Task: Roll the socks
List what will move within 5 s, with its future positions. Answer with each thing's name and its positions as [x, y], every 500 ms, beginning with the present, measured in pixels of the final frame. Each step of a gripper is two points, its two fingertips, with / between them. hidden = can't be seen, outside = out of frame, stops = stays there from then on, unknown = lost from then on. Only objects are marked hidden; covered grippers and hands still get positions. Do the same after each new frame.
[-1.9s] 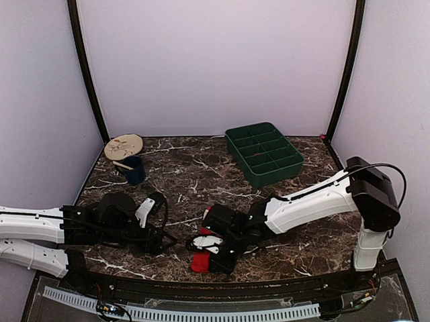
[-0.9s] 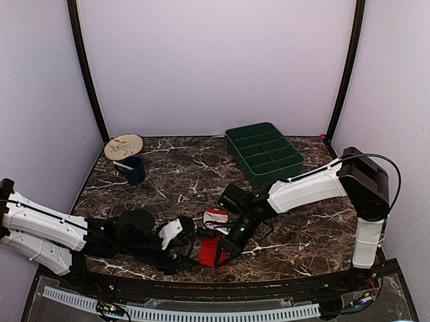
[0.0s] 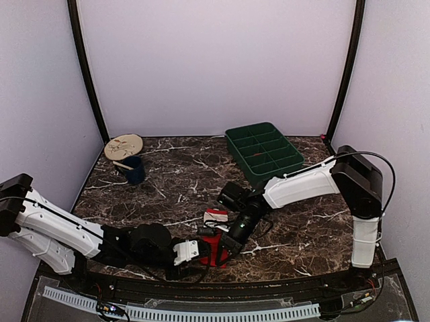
robot's left gripper: [202, 254]/[204, 271] [204, 253]/[205, 266] [204, 255]/[205, 266] [205, 256]/[206, 264] [207, 259]/[207, 263] [207, 262]/[207, 264] [208, 269]/[208, 270] [205, 275]/[205, 276] [211, 268]/[211, 269] stops
robot's right gripper: [218, 264]/[218, 264] [217, 262]/[217, 262] [216, 262]/[216, 262] [217, 263]/[217, 263] [217, 263]/[217, 263] [219, 264]/[222, 262] [222, 261]/[227, 258] [230, 257]/[236, 252] [234, 256]/[240, 249] [235, 261]/[240, 252] [240, 262]/[245, 252]

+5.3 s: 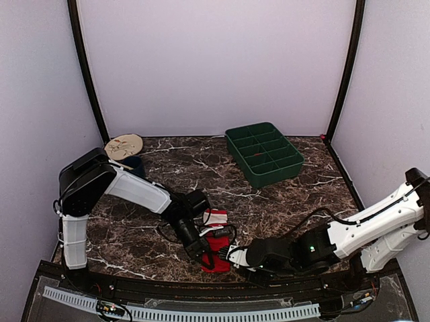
red socks with white cuffs: [216, 241] [216, 241] [216, 241] [216, 241] [216, 241] [216, 240] [215, 240] [215, 240] [214, 239] [210, 234] [212, 235]
robot's left gripper: [211, 267]/[211, 267] [208, 267]/[208, 267] [207, 267]/[207, 267] [207, 265]/[207, 265] [207, 264]/[207, 264] [207, 264]/[207, 263] [207, 263]/[207, 263] [207, 263]/[207, 263] [206, 263]/[208, 262] [200, 257]/[204, 254] [195, 245]/[200, 245]
robot's right gripper: [236, 272]/[240, 261] [224, 277]/[226, 264] [220, 279]/[220, 266] [220, 275]/[220, 265] [216, 272]/[215, 265] [216, 270]/[215, 263] [218, 269]/[218, 261] [218, 268]/[218, 263] [217, 265]/[217, 265] stops

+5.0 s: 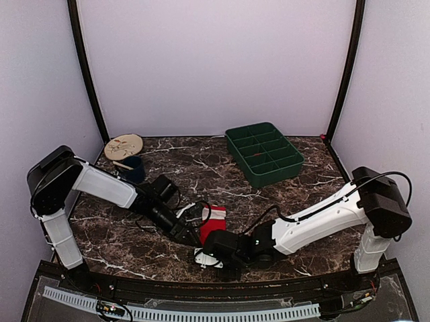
robot's left gripper: [194, 244]/[200, 245] [184, 235]/[190, 237] [173, 231]/[179, 234] [175, 231]/[180, 236] [193, 244]/[196, 251] [208, 254]/[211, 265] [207, 257]/[209, 269] [209, 255]/[211, 267] [208, 258]/[209, 269] [208, 263]/[208, 264] [208, 264]/[208, 265]

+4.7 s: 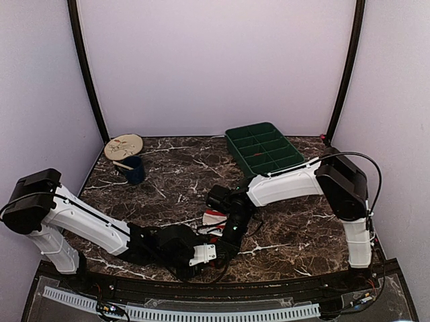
red socks with white cuffs: [212, 237] [207, 237] [205, 236] [203, 234] [200, 236] [198, 238] stops
robot's left gripper: [209, 263]/[209, 264] [208, 263]/[208, 265] [204, 258]/[204, 260] [201, 260]/[201, 261] [200, 261]/[200, 262] [196, 263]/[196, 263] [196, 263]/[196, 263] [196, 263]/[196, 263] [195, 263]/[196, 263] [194, 261]/[195, 262] [189, 250]/[192, 253]
robot's right gripper: [217, 267]/[218, 265] [216, 258]/[219, 255] [220, 252]/[223, 249] [225, 240]/[229, 236] [231, 241]/[234, 235] [220, 257]/[222, 249] [206, 265]/[207, 256] [205, 269]/[206, 258] [205, 265]/[206, 260] [204, 262]/[204, 261] [204, 261]/[204, 261]

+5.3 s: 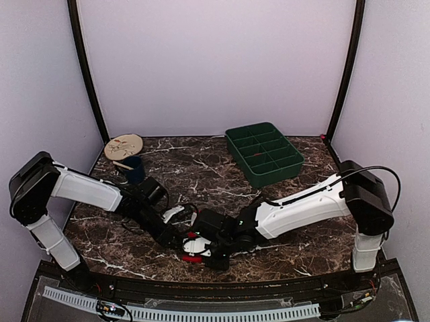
red socks with white cuffs: [197, 237] [197, 237] [199, 236] [200, 237] [202, 237] [202, 238] [203, 238] [204, 238] stops
robot's left gripper: [181, 245]/[185, 248] [170, 227]/[174, 232] [172, 221]/[176, 226] [182, 236]/[185, 243] [193, 246]/[197, 258] [194, 250]/[197, 262] [194, 253]/[196, 264] [197, 256]/[197, 263] [200, 260]/[200, 262] stops
robot's right gripper: [204, 261]/[204, 261] [204, 262]/[204, 262] [206, 259]/[206, 259] [206, 260]/[206, 260] [208, 261]/[208, 260] [208, 261]/[208, 261] [209, 261]/[209, 261] [209, 261]/[209, 261] [211, 262]/[212, 261] [215, 259]/[216, 258] [217, 251]/[219, 250]

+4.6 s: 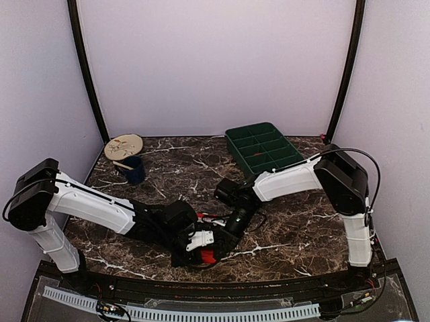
robot's left gripper: [201, 260]/[201, 261] [199, 257]/[200, 258] [200, 261]/[200, 262] [200, 262]/[201, 262] [200, 262]/[200, 263] [200, 261]/[200, 262] [200, 261]/[200, 262] [199, 261]/[200, 262] [190, 253]/[193, 255] [183, 244]/[188, 247] [173, 228]/[179, 232]
robot's right gripper: [215, 258]/[217, 257] [218, 247]/[220, 245] [231, 237]/[234, 235] [229, 247]/[232, 241] [218, 262]/[221, 253] [213, 265]/[216, 254] [213, 264]/[214, 255] [212, 258]/[212, 258] stops

